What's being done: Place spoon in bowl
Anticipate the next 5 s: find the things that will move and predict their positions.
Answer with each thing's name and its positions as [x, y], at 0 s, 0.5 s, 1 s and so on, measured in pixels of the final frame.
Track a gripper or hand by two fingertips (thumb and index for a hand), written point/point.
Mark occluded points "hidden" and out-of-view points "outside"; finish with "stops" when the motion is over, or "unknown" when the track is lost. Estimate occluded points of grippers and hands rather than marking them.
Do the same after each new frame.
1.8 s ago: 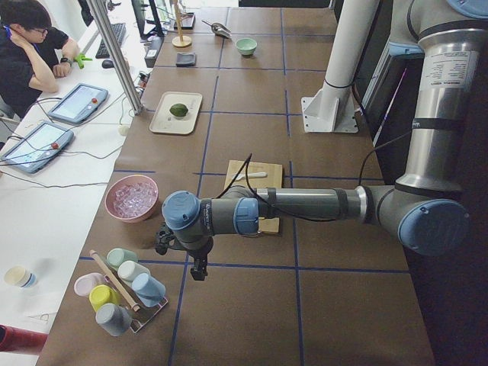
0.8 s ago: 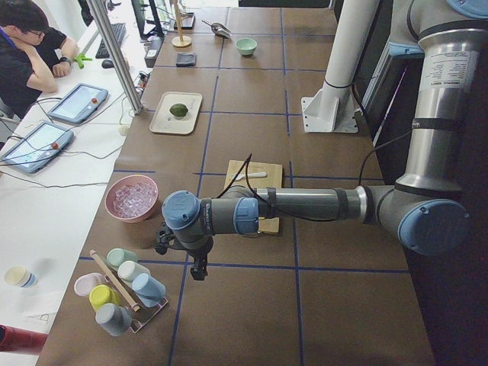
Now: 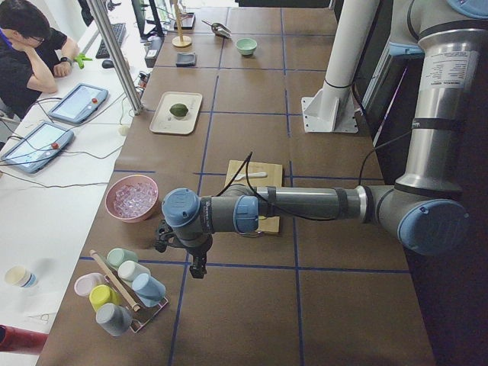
green bowl: [246, 47] [246, 47] [246, 47] [246, 47] [246, 47] [246, 50] [246, 62] [246, 74] [247, 85] [247, 96] [248, 106]
right gripper: outside outside [239, 26]/[240, 25] [242, 32]/[243, 30] [245, 38]/[246, 36] [247, 45]/[248, 42] [248, 57]/[248, 54] [248, 68]/[249, 66] [249, 79]/[250, 77] [250, 89]/[251, 86] [251, 98]/[252, 96]

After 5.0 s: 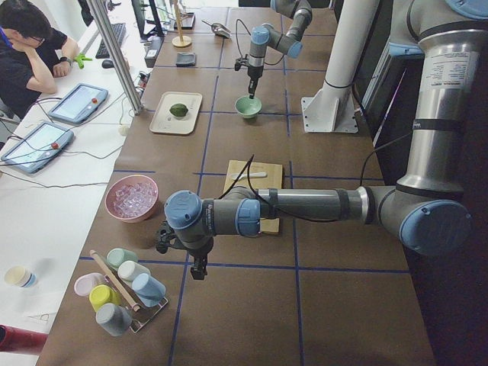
left gripper: [198, 279]/[200, 274] [205, 248]/[207, 244] [213, 216]/[214, 213] [220, 185]/[221, 182] [232, 181]/[234, 178] [243, 181]/[246, 178] [246, 182]/[249, 179] [249, 183]/[251, 179] [250, 181]/[252, 178] [251, 180]/[253, 177] [252, 177]/[254, 174]
right gripper: [251, 99]/[252, 97] [245, 84]/[246, 81] [239, 68]/[241, 66] [234, 53]/[235, 51] [232, 37]/[234, 35] [231, 25]/[232, 23] stops

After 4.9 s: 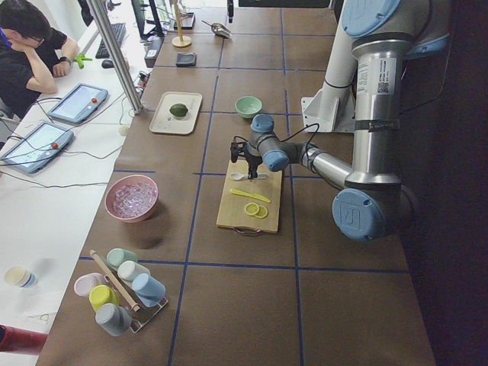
white spoon: [249, 176] [253, 165] [254, 128] [255, 97] [251, 96] [253, 100] [254, 104] [254, 105] [254, 105] [254, 105] hidden
left gripper: [252, 179]/[253, 176] [256, 167]/[257, 164] [257, 131]/[259, 127] [257, 99]/[259, 95] [254, 98]/[256, 94] [256, 99]/[258, 95] [258, 100]/[260, 96] [252, 108]/[254, 104] [245, 116]/[246, 112] [233, 130]/[233, 126] [213, 161]/[211, 157]
right gripper: [230, 23]/[232, 21] [231, 23]/[232, 21] [231, 23]/[233, 22] [231, 24]/[233, 22] [231, 24]/[233, 22] [231, 24]/[233, 22] [231, 24]/[233, 22] [233, 20]/[235, 19] [235, 16]/[237, 15] [237, 14]/[239, 12] outside

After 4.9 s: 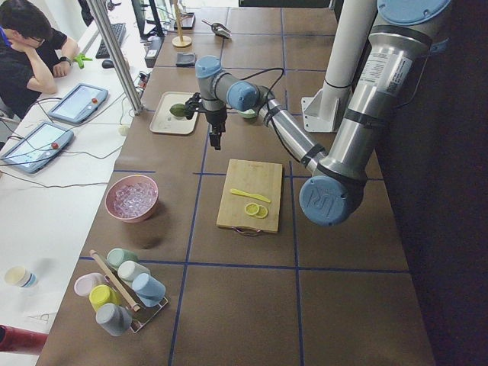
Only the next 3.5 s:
left gripper: [217, 149]/[214, 146] [197, 203]/[199, 201] [187, 247]/[192, 245] [197, 269]/[200, 265] [205, 283]/[207, 278] [208, 282]/[210, 278] stops
hand on the left: [8, 39]/[2, 33] [8, 39]/[2, 33] [8, 39]/[2, 33] [8, 38]/[3, 32] [12, 38]/[7, 31] [23, 36]/[19, 29] [31, 35]/[30, 27] [27, 31]/[29, 21]

